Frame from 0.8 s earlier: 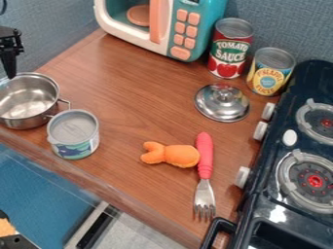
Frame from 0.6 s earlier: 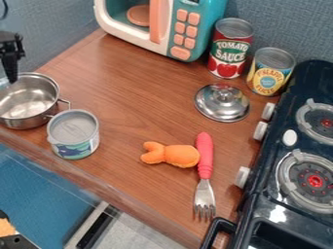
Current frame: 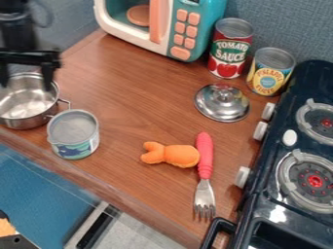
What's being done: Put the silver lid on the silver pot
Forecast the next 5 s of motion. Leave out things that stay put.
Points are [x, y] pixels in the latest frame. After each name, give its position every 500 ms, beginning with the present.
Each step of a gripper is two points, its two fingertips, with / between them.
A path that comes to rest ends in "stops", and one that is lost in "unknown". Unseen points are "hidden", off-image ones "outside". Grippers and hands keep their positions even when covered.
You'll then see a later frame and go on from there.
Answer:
silver lid: [222, 102] [222, 102] [222, 102] [222, 102] [222, 102] [221, 102] [220, 103] [190, 92] [123, 71] [44, 83] [16, 96]
black robot gripper: [4, 87]/[48, 90] [90, 59]/[129, 64] [132, 68]/[168, 78] [175, 77]/[208, 91] [206, 87]/[237, 103] [213, 94]/[229, 103] [213, 97]/[225, 103] [184, 86]/[195, 90] [115, 65]/[127, 68] [36, 80]/[48, 81] [4, 93]/[18, 94]

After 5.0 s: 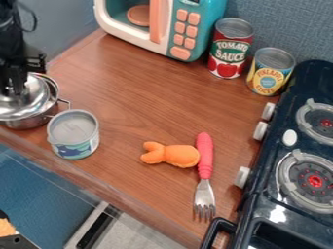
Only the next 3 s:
silver lid: [16, 96] [24, 98] [26, 97] stops
black robot gripper: [4, 93]/[18, 94] [11, 93]/[28, 94] [8, 83]/[36, 85] [5, 73]/[44, 77] [4, 68]/[46, 73] [3, 65]/[45, 70] [3, 65]/[45, 70]

